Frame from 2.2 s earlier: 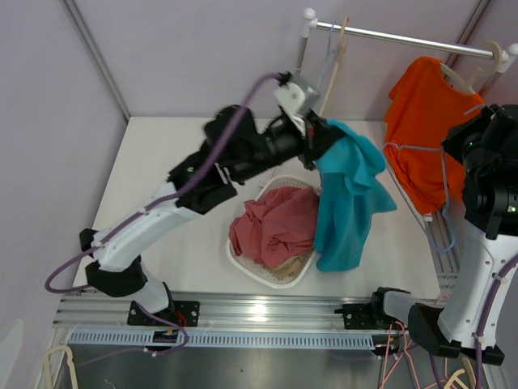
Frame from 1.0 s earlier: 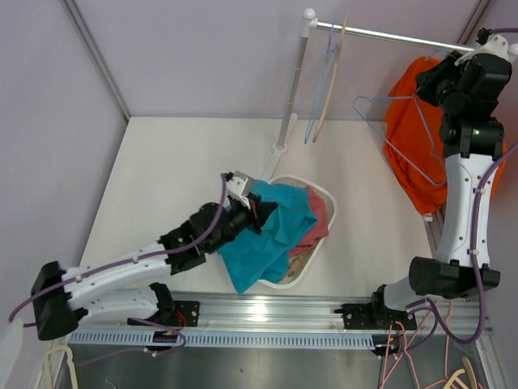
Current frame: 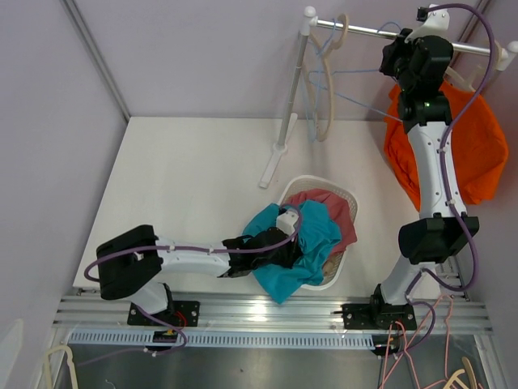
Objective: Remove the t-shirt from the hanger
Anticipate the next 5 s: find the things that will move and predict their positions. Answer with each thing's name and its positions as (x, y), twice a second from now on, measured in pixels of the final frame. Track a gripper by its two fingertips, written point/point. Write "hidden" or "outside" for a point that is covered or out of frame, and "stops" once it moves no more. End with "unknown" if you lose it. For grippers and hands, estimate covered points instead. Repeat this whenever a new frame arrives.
light blue wire hanger: (374, 85) (364, 81) (378, 85) (413, 92) (420, 103) (425, 109) (423, 107) (418, 105) (411, 112) (409, 107) (403, 107)
robot's left gripper: (302, 253)/(302, 253) (295, 251)/(295, 251) (290, 251)/(290, 251) (291, 254)/(291, 254) (288, 254)/(288, 254) (285, 255)/(285, 255) (284, 254)/(284, 254) (285, 255)/(285, 255) (285, 256)/(285, 256) (285, 256)/(285, 256) (268, 241)/(290, 258)
robot's right gripper: (385, 49)/(386, 49) (376, 42)/(377, 42) (392, 45)/(392, 45) (426, 44)/(427, 44) (425, 60)/(426, 60) (446, 63)/(447, 63) (444, 55)/(445, 55) (434, 65)/(435, 65) (409, 67)/(411, 68) (376, 78)/(405, 87) (467, 80)/(501, 99)

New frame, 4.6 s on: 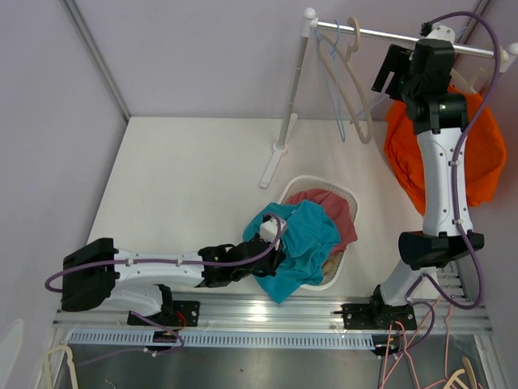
orange t-shirt: (444, 140) (439, 136) (439, 136) (439, 136) (438, 134) (436, 132) (433, 131) (430, 130) (431, 126) (418, 156) (405, 202)
light blue wire hanger: (409, 104) (401, 108) (408, 90) (402, 98) (402, 93) (400, 92) (404, 91) (411, 93) (408, 97) (406, 97) (400, 93)
beige plastic hanger: (467, 101) (467, 101) (465, 100) (464, 100) (465, 97) (463, 96) (460, 96) (458, 96) (458, 90) (450, 135) (453, 177)
robot's left gripper: (285, 256)/(285, 256) (266, 231)/(290, 249) (243, 186)/(271, 198) (244, 178)/(272, 190) (255, 177)/(283, 190) (255, 177)/(283, 190) (254, 176)/(282, 190) (248, 180)/(276, 194) (244, 185)/(271, 199) (249, 188)/(275, 205) (318, 230)/(336, 262)
robot's right gripper: (382, 79)/(412, 88) (467, 85)/(500, 103) (454, 82)/(480, 94) (458, 80)/(489, 88) (467, 76)/(488, 80) (453, 79)/(473, 84) (463, 74)/(464, 74) (460, 72)/(461, 72) (462, 66)/(463, 66) (454, 109)/(455, 110) (454, 139)/(455, 139)

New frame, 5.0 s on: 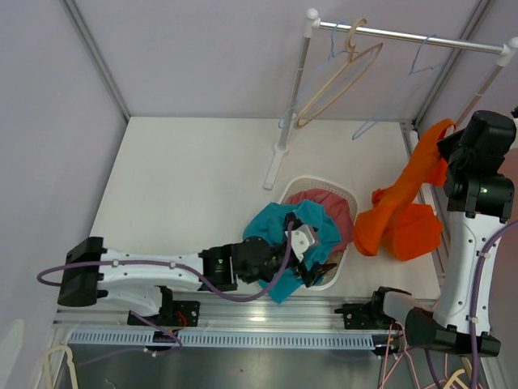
orange t-shirt: (405, 203) (404, 204) (397, 213) (389, 219) (386, 216) (380, 221) (373, 228) (360, 212) (315, 194) (308, 238) (321, 233)
beige plastic hanger: (453, 177) (452, 178) (448, 172) (440, 166) (429, 172) (415, 207) (412, 214) (427, 201) (431, 184) (435, 162) (444, 118)
robot's left gripper: (318, 230)/(336, 262) (354, 212)/(373, 248) (378, 237)/(378, 237) (334, 270)/(334, 270) (376, 205)/(376, 205) (374, 162)/(374, 162) (367, 177)/(367, 177) (374, 125)/(374, 125) (336, 72)/(336, 72) (318, 210)/(318, 210) (322, 259)/(322, 259)
robot's right gripper: (454, 139)/(455, 139) (448, 143)/(449, 144) (453, 143)/(453, 143) (455, 128)/(455, 129) (454, 140)/(455, 141) (428, 171)/(429, 172) (451, 186)/(452, 186) (469, 174)/(470, 174) (468, 162)/(469, 162) (458, 134)/(458, 134) (462, 90)/(462, 90)

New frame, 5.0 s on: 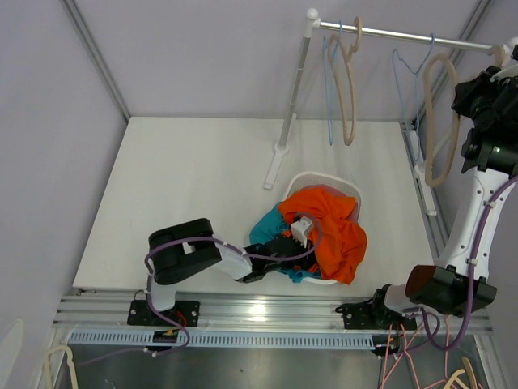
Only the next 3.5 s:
teal t-shirt: (288, 241) (272, 241) (261, 237) stops
orange t-shirt: (322, 233) (302, 229) (286, 226) stops
light blue wire hanger: (410, 96) (392, 90) (389, 91) (394, 93) stops
beige plastic hanger: (445, 115) (405, 101) (404, 92) (409, 93) (405, 92) (411, 92) stops
white laundry basket: (316, 228) (302, 224) (291, 221) stops
robot's left gripper: (322, 259)/(322, 259) (296, 252)/(296, 252) (279, 237)/(303, 251) (274, 221)/(298, 238) (255, 218)/(278, 235) (232, 213)/(256, 229) (199, 209)/(223, 222) (174, 211)/(197, 222)
robot's right gripper: (461, 87)/(462, 87) (415, 76)/(416, 76) (415, 63)/(416, 63) (420, 62)/(421, 62) (410, 65)/(410, 65) (411, 73)/(445, 79) (420, 139)/(457, 151) (406, 161)/(440, 171)

